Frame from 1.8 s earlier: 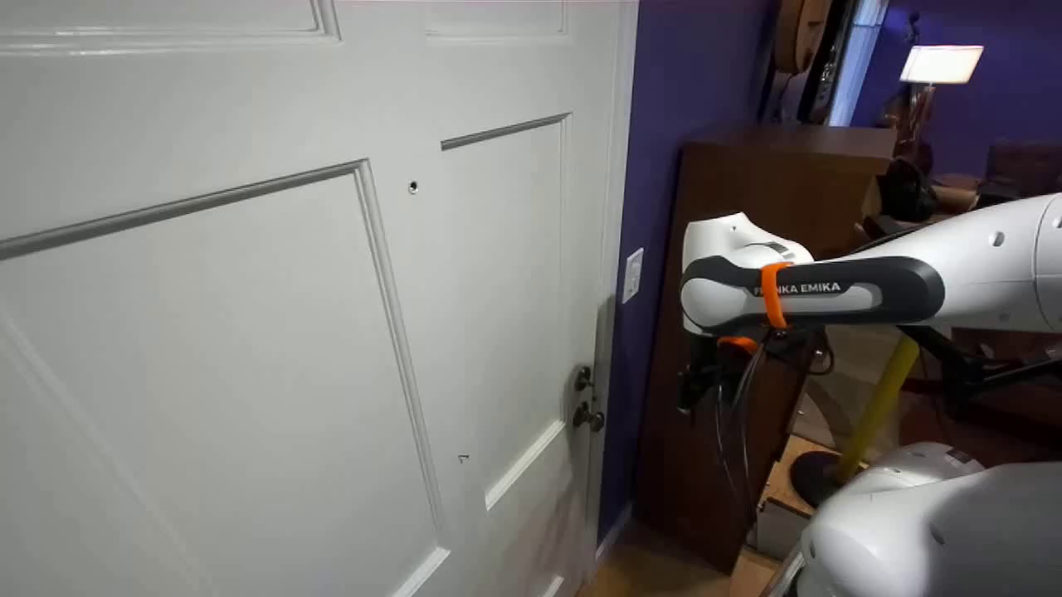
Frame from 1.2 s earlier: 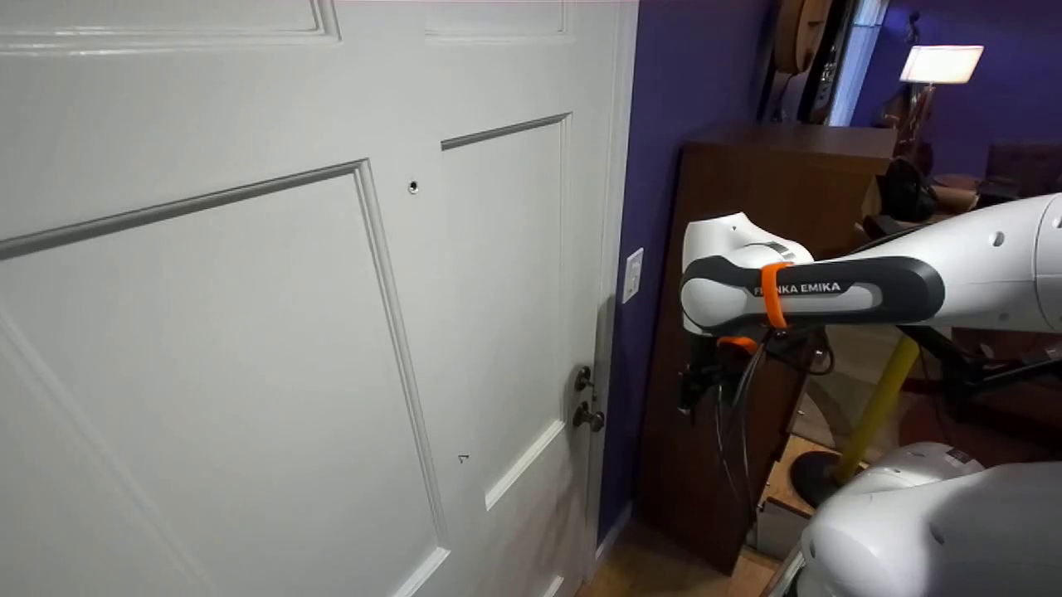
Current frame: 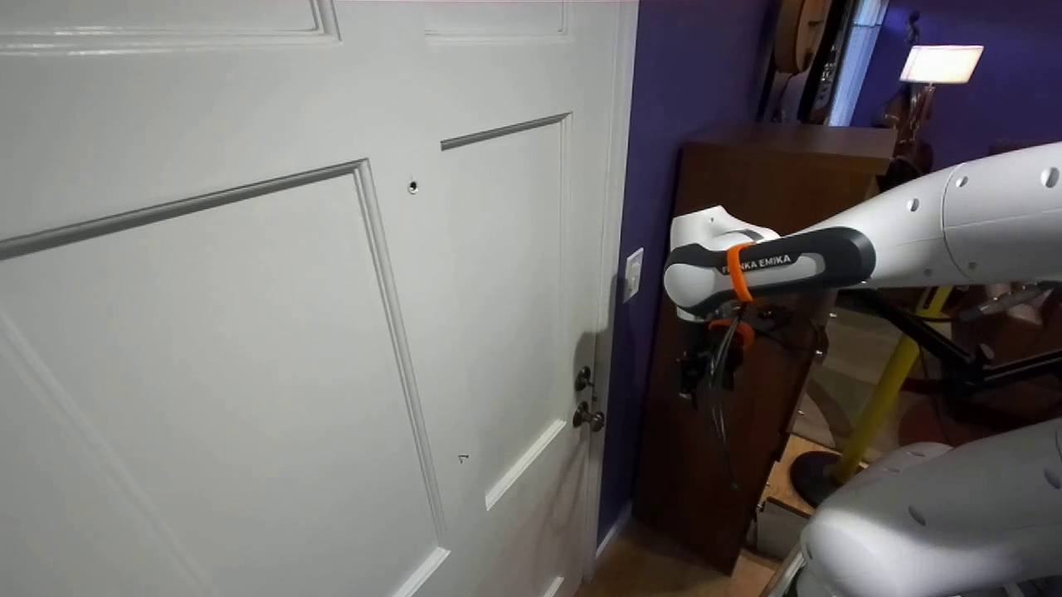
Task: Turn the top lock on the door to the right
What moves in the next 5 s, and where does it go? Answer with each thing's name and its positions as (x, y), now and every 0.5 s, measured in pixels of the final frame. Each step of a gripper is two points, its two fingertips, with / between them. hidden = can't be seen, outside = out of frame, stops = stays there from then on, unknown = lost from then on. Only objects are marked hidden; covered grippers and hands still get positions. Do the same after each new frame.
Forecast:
gripper: (727, 388)/(693, 406) (727, 387)/(692, 405) (706, 366)/(676, 391) (660, 357)/(637, 387) (650, 364)/(627, 395) (634, 363)/(612, 392) (617, 366)/(596, 394) (604, 373)/(588, 395) (595, 380)/(590, 387) stops

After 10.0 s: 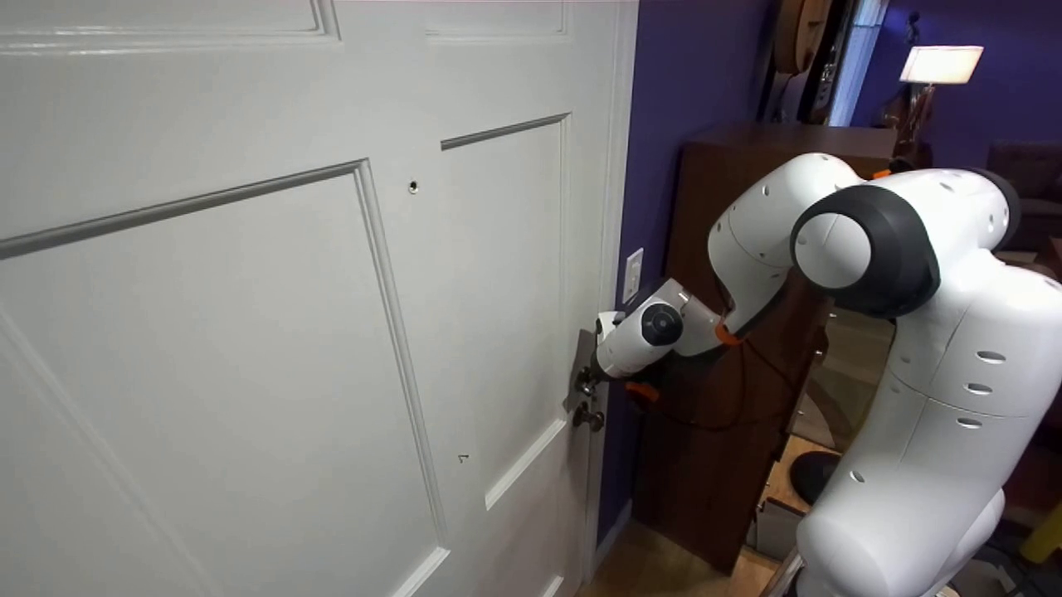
gripper: (585, 379)/(582, 383) (586, 378)/(583, 382) (588, 377)/(584, 380) (589, 376)/(585, 378) (590, 376)/(585, 378) (591, 375)/(586, 376) (593, 373)/(588, 373) (605, 357)/(594, 356) (618, 369)/(590, 370) (611, 372)/(578, 378) (627, 374)/(595, 386)

